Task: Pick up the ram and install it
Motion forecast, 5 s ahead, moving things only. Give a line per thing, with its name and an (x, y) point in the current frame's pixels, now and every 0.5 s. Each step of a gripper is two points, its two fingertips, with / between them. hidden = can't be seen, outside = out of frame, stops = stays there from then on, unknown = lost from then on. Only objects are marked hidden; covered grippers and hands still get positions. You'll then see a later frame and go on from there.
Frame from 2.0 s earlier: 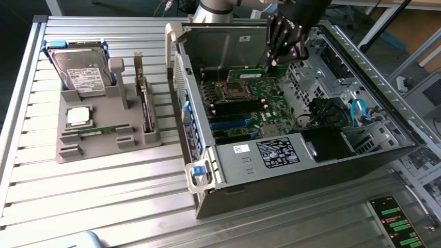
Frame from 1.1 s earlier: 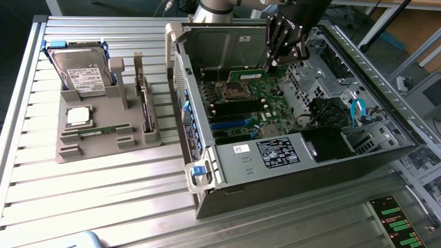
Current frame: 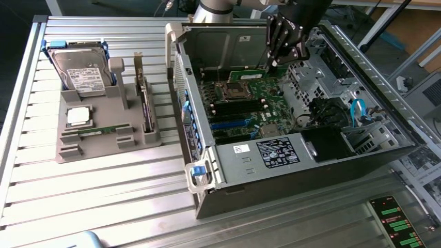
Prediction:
green RAM stick: (255, 74) (254, 76) (253, 79) (252, 81) (251, 83) (250, 86) (249, 89) (247, 92) stops
gripper: (270, 70)/(270, 70) (269, 72)/(269, 72) (268, 75)/(268, 75) (267, 77)/(267, 78) (265, 80)/(266, 80) (264, 82)/(265, 83) (263, 85)/(263, 86) (262, 88)/(262, 89) (260, 91)/(261, 92) stops

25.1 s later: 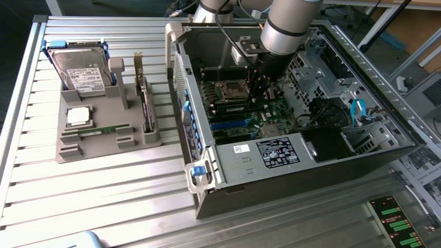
gripper: (251, 102)/(252, 105) (251, 102)/(252, 105) (251, 102)/(253, 105) (252, 100)/(253, 103) (253, 97)/(255, 100) (255, 93)/(256, 96) (257, 89)/(258, 92) (259, 84)/(260, 87) (261, 80)/(262, 83) (262, 76)/(264, 79) (263, 74)/(265, 77)

